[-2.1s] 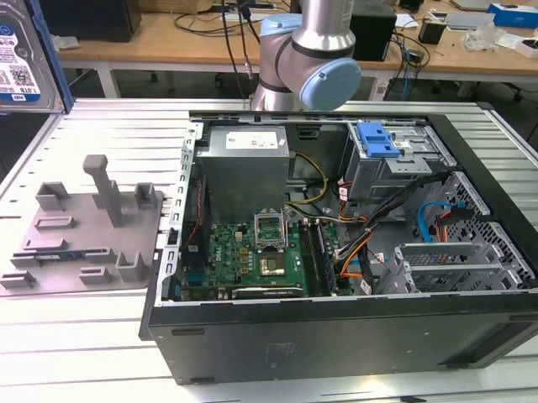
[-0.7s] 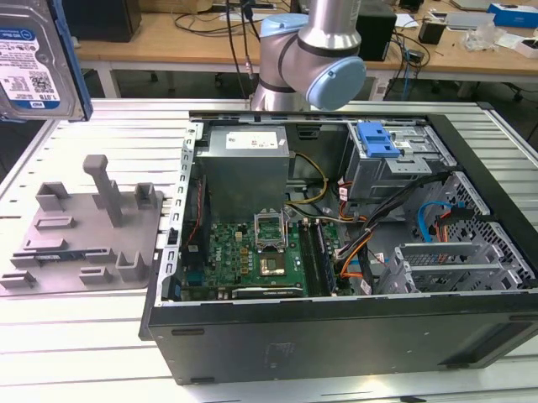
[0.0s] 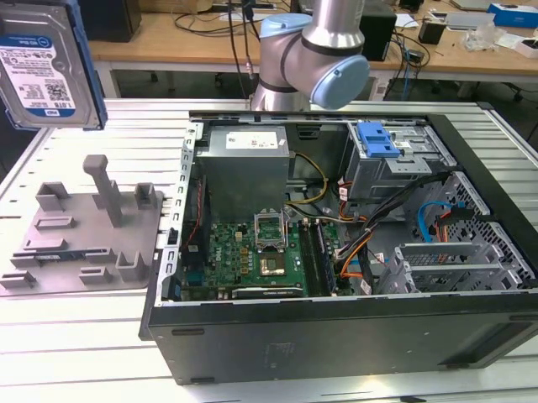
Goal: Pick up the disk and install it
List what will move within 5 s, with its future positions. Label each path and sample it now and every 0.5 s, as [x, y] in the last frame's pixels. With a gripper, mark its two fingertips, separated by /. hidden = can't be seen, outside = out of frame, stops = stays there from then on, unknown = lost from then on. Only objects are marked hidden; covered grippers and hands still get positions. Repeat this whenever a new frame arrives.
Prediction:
hard disk in blue caddy: [41, 65] [57, 70] [75, 75] [98, 79] [121, 84] [152, 88] [180, 92] [206, 96] [225, 99] [243, 102] [264, 107]
gripper: [5, 29]/outside [20, 33]/[10, 44] [40, 37]/[31, 48] [66, 42]/[58, 53] [96, 46]/[89, 58] [124, 50]/[119, 62] [156, 54]/[153, 66] [183, 57]/[182, 70] [203, 60]/[202, 73] [220, 63]/[221, 77] [239, 67]/[241, 80]

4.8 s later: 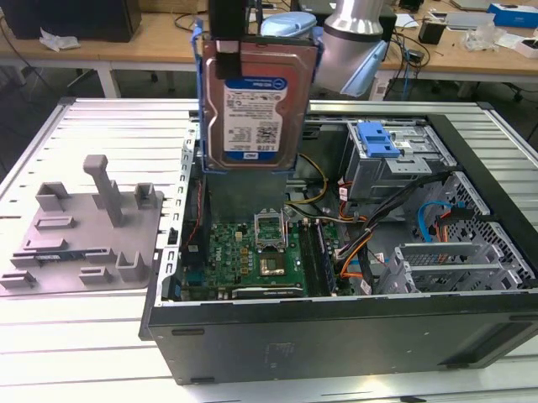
hard disk in blue caddy: [255, 105] [279, 110] [300, 114] [319, 119] [319, 119] [319, 119] [320, 120] [325, 123] [342, 131] [360, 140] [375, 146]
gripper: [231, 65]/[232, 79] [250, 69]/[253, 83] [272, 73]/[276, 88] [294, 78]/[299, 93] [294, 78]/[299, 93] [294, 78]/[299, 93] [294, 79]/[299, 94] [297, 83]/[302, 99] [307, 95]/[314, 113] [327, 99]/[335, 117] [352, 103]/[361, 121]

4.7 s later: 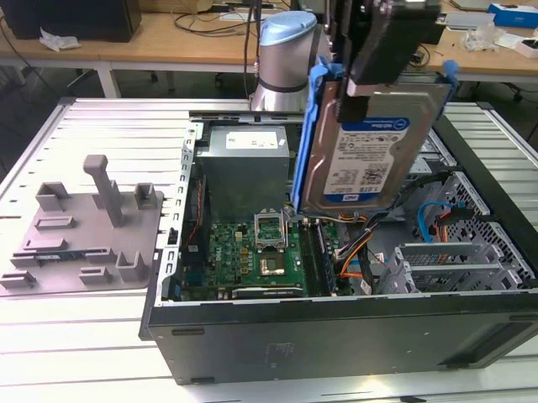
hard disk in blue caddy: [367, 144] [380, 148] [392, 152] [404, 156] [405, 157] [405, 158] [408, 159] [414, 161] [426, 163] [440, 165] [471, 166]
gripper: [338, 101]/[347, 119] [358, 105]/[368, 123] [375, 110]/[386, 128] [379, 111]/[391, 130] [379, 112]/[391, 130] [380, 112]/[390, 131] [383, 113]/[392, 132] [389, 115]/[399, 134] [401, 118]/[411, 137] [417, 120]/[428, 139] [441, 121]/[454, 140]

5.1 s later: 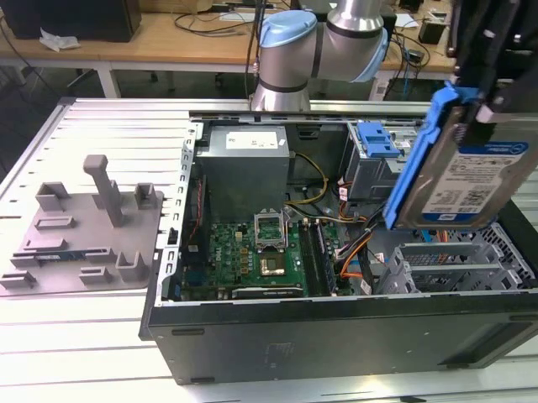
hard disk in blue caddy: [477, 166] [490, 169] [498, 172] [499, 173] [500, 173] [502, 173] [503, 173] [503, 173] [502, 175] [501, 177] [500, 179]
gripper: [452, 121]/[466, 140] [477, 123]/[492, 143] [477, 127]/[492, 146] [479, 129]/[494, 148] [479, 129]/[495, 148] [482, 129]/[498, 148] [482, 129]/[498, 148] [482, 129]/[498, 148] [481, 131]/[498, 151] [481, 133]/[497, 153] [480, 135]/[496, 155]

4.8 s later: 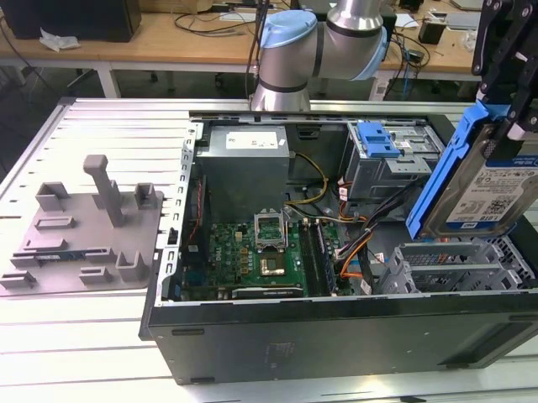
hard disk in blue caddy: [500, 178] [500, 181] [499, 183] [498, 186] [497, 187] [496, 189] [495, 191] [495, 193] [494, 196] [493, 199] [492, 203]
gripper: [480, 134]/[496, 154] [479, 137]/[495, 156] [479, 140]/[495, 159] [479, 142]/[495, 162] [479, 144]/[494, 164] [478, 146]/[494, 166] [477, 148]/[493, 168] [477, 150]/[492, 170] [475, 154]/[491, 174] [474, 157]/[489, 177] [474, 161]/[489, 181]

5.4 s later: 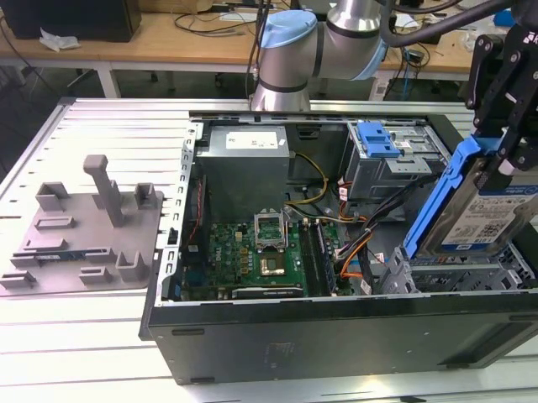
hard disk in blue caddy: [491, 206] [490, 208] [489, 211] [487, 215] [484, 220] [482, 225] [478, 230] [456, 254] [435, 277] stops
gripper: [474, 164]/[489, 184] [474, 166]/[488, 186] [472, 169]/[487, 189] [470, 174]/[484, 194] [467, 179]/[481, 199] [463, 185]/[477, 206] [459, 192]/[472, 212] [456, 197]/[469, 218] [453, 193]/[472, 224] stops

